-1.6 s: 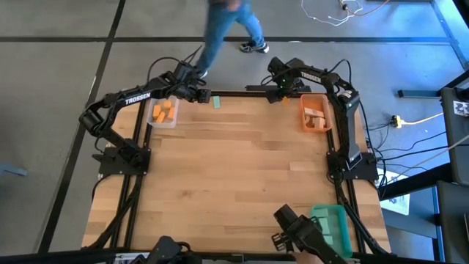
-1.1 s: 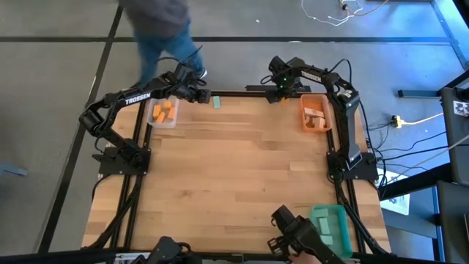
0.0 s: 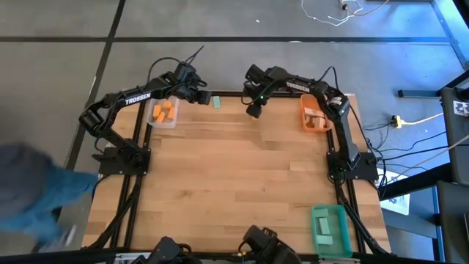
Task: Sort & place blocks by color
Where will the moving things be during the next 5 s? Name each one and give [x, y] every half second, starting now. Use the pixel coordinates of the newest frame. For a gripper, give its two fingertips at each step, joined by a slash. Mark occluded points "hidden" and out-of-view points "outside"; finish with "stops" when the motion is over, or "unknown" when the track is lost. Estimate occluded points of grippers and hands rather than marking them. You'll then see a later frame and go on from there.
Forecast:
robot's left gripper: [206, 99]/[209, 100] [206, 99]/[209, 100] [206, 99]/[209, 100] [206, 99]/[209, 100] [206, 99]/[209, 100] [206, 99]/[209, 101] [206, 97]/[208, 101] [214, 104]/[213, 109] [216, 107]/[214, 111] [219, 106]/[217, 111] [221, 108]/[219, 114]
robot's right gripper: [250, 115]/[253, 109] [259, 117]/[259, 109] [257, 118]/[255, 110] [256, 122]/[254, 114] [252, 121]/[252, 115] [247, 120]/[247, 116] [240, 117]/[240, 112] [237, 110]/[237, 105] [241, 111]/[242, 107] [241, 115]/[242, 110] [246, 111]/[246, 106]

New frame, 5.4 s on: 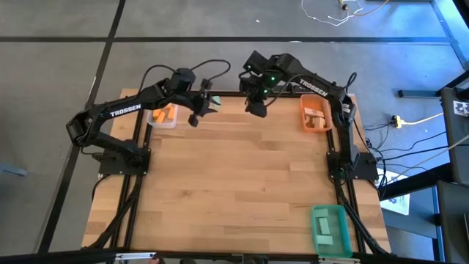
orange block: [248, 105] [248, 106] [248, 106] [248, 106] [248, 106] [248, 106] [248, 106] [247, 107] [245, 107] [243, 109] [239, 109]
robot's left gripper: [220, 105]/[218, 111] [220, 106]/[219, 111] [220, 105]/[218, 110] [218, 100]/[217, 106] [216, 97]/[215, 103] [218, 95]/[214, 106] [217, 94]/[214, 105] [217, 94]/[214, 105] [222, 104]/[219, 116] [235, 105]/[231, 116] [239, 106]/[236, 116]
robot's right gripper: [246, 111]/[246, 106] [247, 112]/[247, 107] [247, 112]/[247, 107] [247, 112]/[247, 107] [247, 112]/[247, 107] [247, 112]/[247, 107] [247, 112]/[247, 107] [245, 113]/[244, 108] [244, 112]/[243, 107] [242, 114]/[241, 109] [238, 116]/[236, 111]

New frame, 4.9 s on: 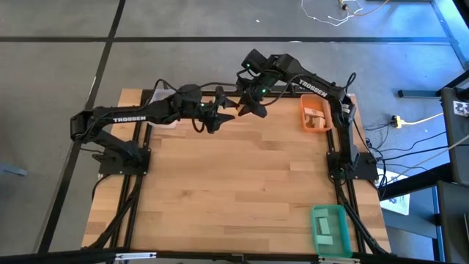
orange block: [240, 109] [236, 109] [233, 109] [218, 109] [193, 108] [168, 108] stops
robot's left gripper: [239, 106]/[235, 116] [240, 105]/[236, 116] [242, 107]/[240, 114] [238, 104]/[237, 109] [208, 87]/[210, 93] [170, 97]/[175, 99] [162, 105]/[167, 106] [161, 103]/[170, 104] [194, 90]/[201, 91] [214, 94]/[220, 97] [216, 101]/[223, 104]
robot's right gripper: [239, 115]/[237, 111] [233, 117]/[231, 112] [232, 117]/[230, 113] [233, 116]/[230, 107] [244, 96]/[245, 85] [254, 86]/[258, 75] [252, 85]/[255, 74] [251, 85]/[255, 74] [251, 88]/[256, 79] stops

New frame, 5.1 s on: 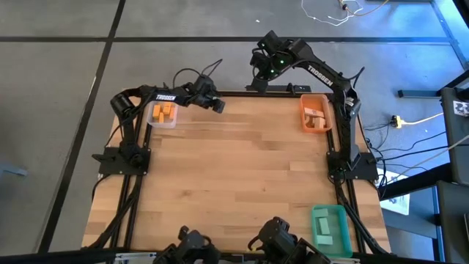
mint green block: hidden [229, 125] [228, 130] [228, 136] [227, 142] [227, 142] [227, 142] [227, 142] [227, 142] [226, 140] hidden
robot's left gripper: [216, 103]/[222, 105] [222, 120]/[227, 123] [223, 142]/[226, 148] [215, 120]/[218, 127] [191, 99]/[196, 106] [186, 96]/[192, 103] stops
robot's right gripper: [252, 87]/[256, 78] [252, 87]/[256, 78] [252, 88]/[257, 79] [251, 103]/[250, 93] [237, 134]/[231, 123] [232, 144]/[226, 133] [231, 146]/[226, 136] [231, 148]/[226, 139] [230, 148]/[228, 141] [228, 142]/[228, 138] [240, 149]/[240, 144]

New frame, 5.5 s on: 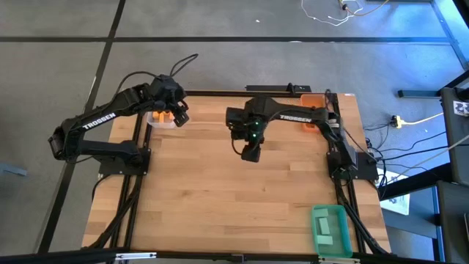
mint green block: hidden [302, 166] [333, 208] [332, 215] [332, 215] [327, 214] stops
robot's left gripper: [183, 100]/[188, 108] [183, 100]/[188, 108] [183, 99]/[188, 107] [184, 99]/[189, 107] [196, 120]/[195, 129] [193, 122]/[192, 131] [193, 122]/[191, 130] [191, 127]/[191, 127] [182, 128]/[182, 128] [156, 123]/[156, 123] [152, 124]/[152, 124]
robot's right gripper: [252, 156]/[253, 151] [293, 170]/[297, 165] [329, 211]/[335, 208] [328, 222]/[333, 219] [329, 221]/[333, 218] [325, 221]/[333, 217] [318, 230]/[327, 226] [307, 230]/[315, 228] [291, 205]/[291, 205] [272, 149]/[272, 149] [302, 127]/[302, 127]

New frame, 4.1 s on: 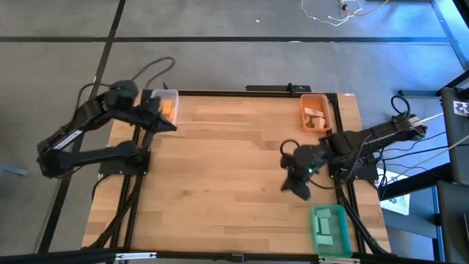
robot's left gripper: [178, 128]/[178, 128] [151, 123]/[151, 123] [153, 125]/[153, 125] [169, 122]/[169, 122] [178, 124]/[178, 124] [181, 124]/[181, 124] [183, 127]/[183, 127] stops
robot's right gripper: [284, 195]/[284, 195] [277, 140]/[277, 140] [307, 126]/[307, 126] [322, 131]/[322, 131] [329, 132]/[329, 132] [310, 135]/[310, 135] [295, 144]/[295, 144] stops

